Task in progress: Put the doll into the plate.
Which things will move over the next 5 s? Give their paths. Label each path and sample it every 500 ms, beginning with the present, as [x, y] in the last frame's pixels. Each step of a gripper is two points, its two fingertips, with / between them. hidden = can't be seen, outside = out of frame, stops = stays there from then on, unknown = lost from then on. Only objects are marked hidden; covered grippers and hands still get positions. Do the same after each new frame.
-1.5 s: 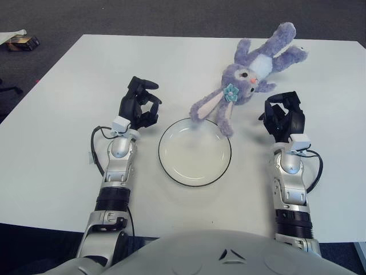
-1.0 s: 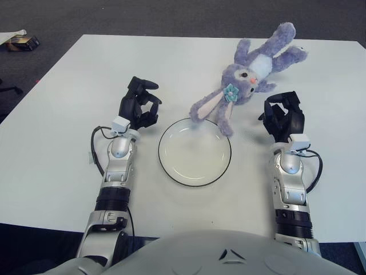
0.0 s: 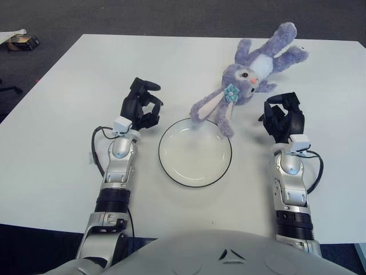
left gripper: [162, 104]/[160, 88] [165, 96]/[166, 78] [168, 88]/[172, 68] [174, 79]/[180, 60] [183, 68]/[193, 54] [195, 67]/[204, 58] [202, 82]/[214, 65] [195, 100]/[221, 72] [184, 108]/[217, 82] [179, 111]/[212, 90] [176, 113]/[207, 97]
right gripper: [265, 103]/[267, 100] [263, 104]/[265, 102] [261, 106]/[263, 104] [259, 107]/[262, 105] [258, 107]/[261, 105] stops

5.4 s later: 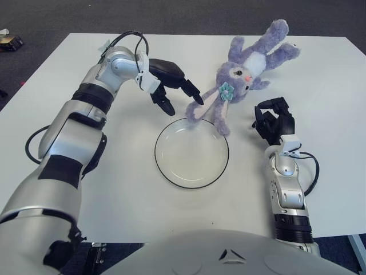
purple plush rabbit doll: [245, 72] [245, 72] [245, 72] [245, 72] [245, 72] [243, 71] [240, 71] [232, 68] [224, 67] [219, 66] [218, 66]
left gripper: [173, 115]/[202, 104] [176, 115]/[206, 108] [186, 108]/[213, 104] [194, 105]/[219, 102] [199, 105]/[223, 103] [205, 107]/[225, 107] [207, 107]/[224, 107] [210, 101]/[216, 99] [211, 98]/[208, 92] [213, 94]/[205, 84] [213, 89]/[204, 76]

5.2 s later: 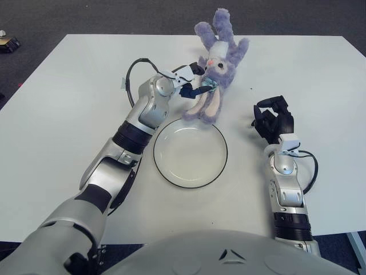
left gripper: [212, 88]/[204, 73] [210, 91]/[202, 77] [208, 95]/[201, 81] [209, 97]/[201, 84] [212, 95]/[205, 83] [212, 94]/[206, 82] [213, 94]/[207, 82] [214, 93]/[208, 82] [216, 92]/[210, 82] [217, 93]/[213, 83] [216, 97]/[211, 89]
right gripper: [254, 105]/[257, 104] [256, 102]/[259, 101] [258, 98]/[262, 97] [263, 81]/[272, 75] [260, 78]/[272, 68] [256, 80]/[267, 66] [254, 80]/[258, 54] [254, 84]/[253, 51] [252, 84]/[251, 50] [249, 84]/[248, 49] [249, 78]/[250, 41]

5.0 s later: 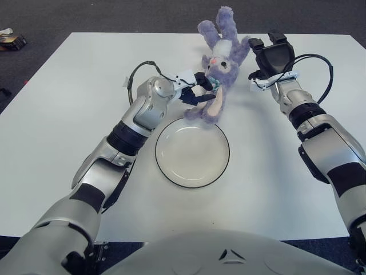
purple plush rabbit doll: [222, 65] [222, 65] [222, 65] [222, 65] [222, 66] [223, 66] [224, 66] [226, 67] [228, 68] stops
left gripper: [216, 97]/[211, 89] [216, 99]/[211, 95] [216, 101]/[211, 97] [217, 102]/[213, 98] [219, 103]/[216, 100] [221, 105]/[218, 101] [223, 106]/[221, 103] [223, 107]/[222, 104] [223, 107]/[222, 104] [222, 107]/[221, 103] [220, 106]/[219, 102]
right gripper: [249, 78]/[250, 41] [246, 74]/[249, 35] [245, 71]/[247, 34] [243, 70]/[245, 33] [242, 74]/[242, 40] [241, 79]/[240, 47] [240, 83]/[238, 54] [243, 82]/[240, 56] [245, 82]/[243, 58] [247, 84]/[246, 63] [249, 84]/[251, 69]

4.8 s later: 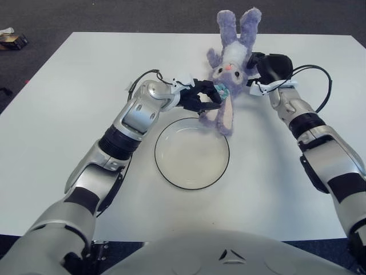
purple plush rabbit doll: [230, 69] [229, 68] [223, 67] stops
left gripper: [221, 106]/[220, 102] [219, 105]/[218, 101] [218, 104]/[217, 100] [213, 101]/[210, 93] [209, 100]/[206, 90] [206, 102]/[206, 87] [209, 101]/[210, 89] [212, 97]/[215, 90] [216, 89]/[214, 78] [222, 86]/[218, 61] [227, 85]/[224, 50]
right gripper: [248, 84]/[248, 65] [250, 85]/[256, 74] [257, 86]/[262, 80] [260, 88]/[263, 84] [261, 87]/[264, 83] [261, 88]/[264, 84] [260, 89]/[263, 84] [260, 91]/[263, 87] stops

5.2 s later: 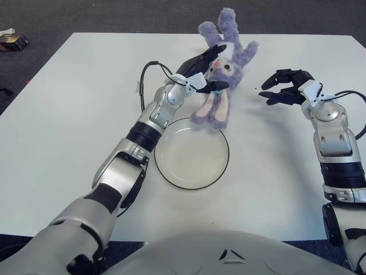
purple plush rabbit doll: [224, 68] [224, 68] [224, 68] [224, 68] [224, 68] [222, 68] [220, 68] [215, 68] [209, 68] [207, 68] [212, 68]
left gripper: [229, 85]/[226, 46] [236, 87]/[236, 44] [240, 88]/[242, 44] [244, 88]/[247, 46] [242, 94]/[245, 56] [238, 95]/[241, 59] [232, 96]/[238, 61] [221, 95]/[232, 61] [209, 92]/[225, 59] [189, 89]/[212, 65] [181, 88]/[207, 71]
right gripper: [259, 94]/[262, 88] [258, 96]/[262, 90] [257, 97]/[261, 91] [257, 97]/[260, 92] [258, 97]/[262, 91] [262, 96]/[265, 90] [265, 95]/[269, 89] stops

